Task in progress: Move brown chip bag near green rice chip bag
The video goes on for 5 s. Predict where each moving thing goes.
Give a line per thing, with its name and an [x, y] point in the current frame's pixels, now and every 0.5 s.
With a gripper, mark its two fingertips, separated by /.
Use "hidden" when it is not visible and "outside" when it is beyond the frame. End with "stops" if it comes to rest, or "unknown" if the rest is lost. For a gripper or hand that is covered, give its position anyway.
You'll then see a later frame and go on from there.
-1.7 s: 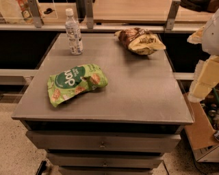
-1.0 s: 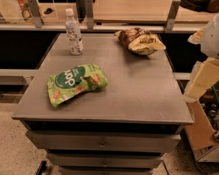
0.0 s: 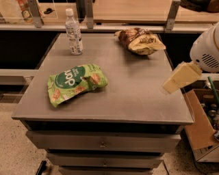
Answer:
robot gripper with cream fingers: [164, 91]/[195, 45] [159, 83]/[196, 49] [154, 76]/[196, 53] [150, 74]/[192, 52] [141, 69]/[182, 49] [135, 65]/[174, 46] [134, 61]/[170, 44] [132, 57]/[165, 42] [129, 55]/[161, 41] [126, 54]/[157, 39] [123, 53]/[154, 38]

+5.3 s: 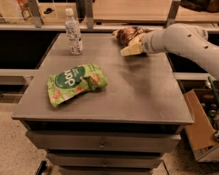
brown chip bag: [137, 40] [136, 39] [134, 38] [135, 37] [137, 38] [139, 40] [141, 43] [140, 49] [137, 53] [134, 55] [131, 56]
robot gripper with cream fingers: [122, 53]/[153, 38] [125, 49]/[150, 37] [132, 44]/[145, 38] [139, 41]/[144, 38] [142, 41]/[146, 38] [146, 42]/[149, 39] [147, 44]/[151, 40] [146, 49]/[149, 45] [143, 53]/[145, 49] [138, 57]/[141, 52] [135, 57]/[138, 53]

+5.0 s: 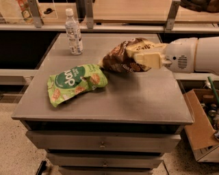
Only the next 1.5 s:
brown chip bag: [131, 56] [125, 65] [123, 70] [121, 72]
green rice chip bag: [76, 83] [72, 86] [69, 87] [68, 87]
robot gripper with cream fingers: [135, 57]/[138, 53] [123, 65]/[126, 61] [117, 72]/[119, 67] [114, 74]/[117, 69]

